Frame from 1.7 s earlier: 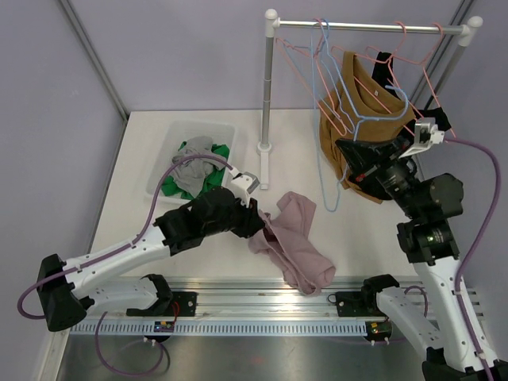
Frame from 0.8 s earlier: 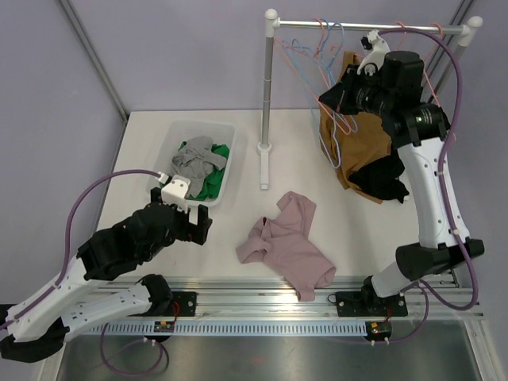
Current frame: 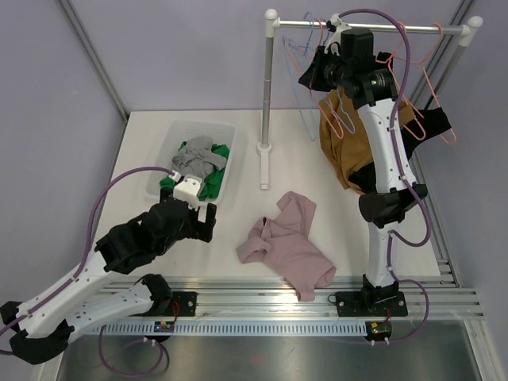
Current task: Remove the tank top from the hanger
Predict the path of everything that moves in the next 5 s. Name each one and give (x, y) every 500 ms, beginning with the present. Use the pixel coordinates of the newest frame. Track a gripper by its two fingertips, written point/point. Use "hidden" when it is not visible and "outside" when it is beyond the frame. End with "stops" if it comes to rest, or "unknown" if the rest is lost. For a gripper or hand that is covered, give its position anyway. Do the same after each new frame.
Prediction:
pink tank top: (288, 246) (288, 246) (288, 246) (288, 246) (288, 247) (263, 223) (215, 173) (187, 149) (191, 162) (188, 159) (188, 159)
robot's left gripper: (185, 209)/(214, 220) (184, 209)/(214, 219) (217, 212)/(245, 223) (264, 234)/(288, 249) (283, 245)/(286, 247) (261, 201)/(261, 201) (182, 132)/(183, 132) (188, 143)/(188, 143) (183, 159)/(200, 157) (155, 139)/(186, 134) (169, 200)/(196, 201)
robot's right gripper: (302, 81)/(302, 81) (298, 87)/(310, 87) (321, 105)/(350, 104) (335, 186)/(362, 181) (333, 203)/(356, 194) (341, 207)/(365, 196) (342, 208)/(366, 196) (339, 198)/(363, 189) (343, 179)/(370, 179) (352, 134)/(387, 137) (372, 103)/(406, 103)

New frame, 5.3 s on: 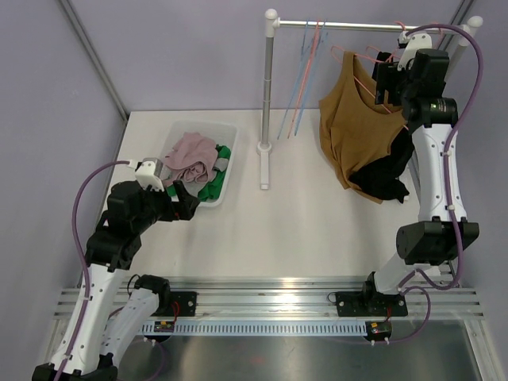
brown tank top: (361, 127) (356, 126) (353, 123) (356, 126) (352, 163) (342, 200) (328, 206) (303, 200) (279, 205) (270, 232) (272, 255)
black tank top: (395, 137) (393, 136) (391, 135) (389, 134) (386, 136) (385, 145) stops
pink wire hanger: (383, 81) (375, 81) (370, 79) (375, 90) (372, 151) (358, 202) (344, 208) (326, 202) (310, 194) (330, 159) (370, 112)
robot's left gripper: (172, 198)/(199, 199) (173, 198)/(199, 199) (173, 198)/(200, 199) (173, 198)/(199, 199) (200, 176)/(226, 185) (283, 156)/(309, 178) (299, 159)/(313, 169) (273, 151)/(273, 151) (208, 127)/(208, 127) (256, 202)/(256, 202) (239, 219)/(246, 222)
robot's right gripper: (381, 91)/(410, 88) (374, 92)/(380, 91) (373, 85)/(373, 85) (378, 88)/(378, 88) (380, 161)/(380, 161) (361, 210)/(361, 210) (352, 218)/(352, 218) (345, 222)/(345, 222) (329, 213)/(329, 213) (321, 178)/(321, 178) (367, 141)/(367, 141)

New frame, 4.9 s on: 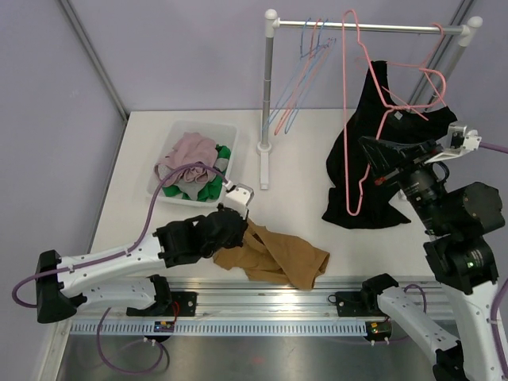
brown tank top: (272, 255) (271, 255) (271, 255) (271, 255) (271, 255) (271, 255) (271, 255) (270, 256) (263, 245) (225, 178) (199, 156)
blue wire hanger: (291, 77) (296, 78) (292, 76) (296, 78) (299, 79) (302, 79) (299, 79) (295, 78) stops
pink wire hanger: (371, 110) (360, 131) (351, 77) (336, 68) (327, 78) (327, 79) (324, 79) (318, 79) (321, 78) stops
robot's left gripper: (245, 223)/(247, 224) (189, 199)/(222, 209) (172, 207)/(204, 218) (173, 207)/(205, 218) (172, 206)/(203, 216) (176, 205)/(207, 215) (235, 222)/(262, 235) (256, 245)/(279, 259) (258, 243)/(259, 244) (206, 164)/(207, 164) (173, 118)/(175, 118)
robot's right gripper: (363, 136)/(363, 136) (356, 138)/(356, 138) (346, 82)/(346, 82) (330, 79)/(330, 79) (324, 84)/(324, 84) (320, 88)/(340, 89) (345, 138)/(377, 137) (333, 190)/(357, 185) (337, 203)/(358, 193) (338, 205)/(360, 194) (345, 204)/(367, 191)

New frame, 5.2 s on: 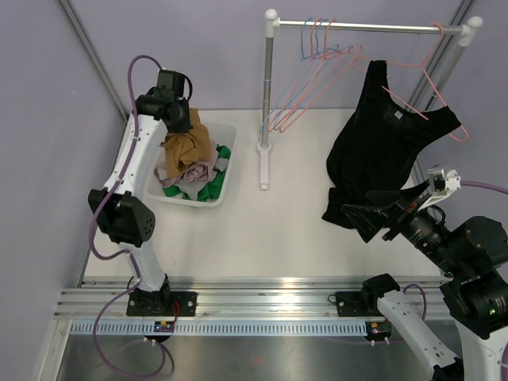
brown tank top: (187, 145) (190, 157) stops
black tank top: (383, 146) (383, 146) (383, 146) (383, 146) (383, 146) (381, 146) (376, 147) (373, 145) (370, 144) (362, 171) (355, 200)
pink wire hanger: (417, 84) (417, 84) (417, 84) (417, 84) (417, 84) (414, 84) (409, 86) (408, 76) (409, 72) (390, 137) (371, 180)
robot's left gripper: (181, 130)/(182, 130) (193, 156)/(194, 156) (168, 138)/(195, 132) (163, 180)/(192, 179) (169, 204)/(197, 205) (176, 205)/(203, 208) (177, 205)/(204, 208) (177, 205)/(204, 208) (176, 205)/(204, 207) (181, 184)/(209, 187) (256, 167)/(282, 186)
robot's right gripper: (345, 204)/(367, 191) (344, 198)/(367, 188) (359, 162)/(392, 167) (383, 121)/(418, 129) (421, 91)/(460, 93) (415, 91)/(440, 89) (408, 95)/(417, 94) (404, 90)/(404, 90) (409, 80)/(410, 80) (389, 140)/(390, 140) (367, 203)/(368, 203)

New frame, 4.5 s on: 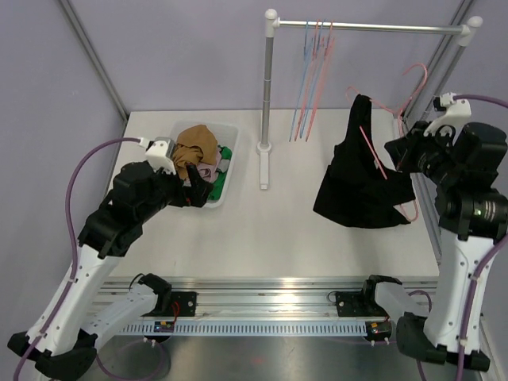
black tank top: (362, 173) (354, 201) (348, 226) (326, 217) (294, 216) (297, 238) (298, 247) stops
pink wire hanger: (389, 141) (369, 183) (352, 220) (337, 215) (329, 218) (332, 181) (389, 125) (366, 130) (356, 75) (348, 73) (340, 79)
robot's left gripper: (185, 181)/(213, 185) (260, 166)/(286, 187) (285, 166)/(312, 183) (281, 167)/(281, 167) (214, 155)/(214, 155) (244, 190)/(244, 190) (260, 216)/(262, 216) (216, 190)/(247, 200) (191, 205)/(221, 219) (190, 206)/(220, 219) (217, 206)/(246, 218)
robot's right gripper: (388, 145)/(389, 145) (365, 207)/(365, 207) (351, 222)/(352, 221) (347, 224)/(347, 223) (341, 233)/(341, 232) (337, 203)/(337, 203) (378, 138)/(379, 138) (361, 142)/(361, 142) (352, 81)/(352, 81) (337, 89)/(338, 89) (336, 82)/(368, 83)

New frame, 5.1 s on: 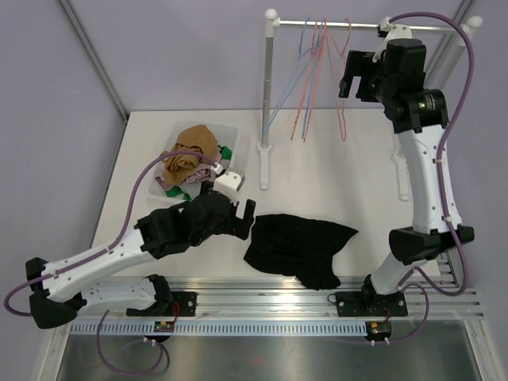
black tank top: (298, 249) (298, 249) (299, 250) (278, 236) (219, 178) (183, 148) (193, 165) (191, 166) (189, 164) stops
blue wire hanger: (291, 77) (293, 76) (289, 74) (291, 75) (295, 77) (297, 79) (302, 79) (302, 79) stops
pink wire hanger: (316, 79) (314, 78) (315, 75) (314, 76) (314, 78) (315, 79) (321, 79) (325, 79) stops
robot's left gripper: (224, 206)/(253, 219) (272, 222)/(296, 237) (293, 244)/(301, 250) (279, 223)/(279, 223) (208, 160)/(208, 160) (172, 125)/(172, 125) (198, 162)/(198, 162) (192, 160)/(205, 160) (184, 138)/(211, 134) (135, 166)/(168, 160) (115, 209)/(150, 201)
robot's right gripper: (343, 84)/(376, 86) (365, 137)/(397, 140) (348, 173)/(377, 171) (347, 180)/(375, 176) (353, 181)/(382, 173) (352, 186)/(379, 174) (343, 188)/(367, 177) (341, 192)/(365, 182) (342, 187)/(369, 180) (359, 188)/(391, 187) (376, 204)/(411, 205)

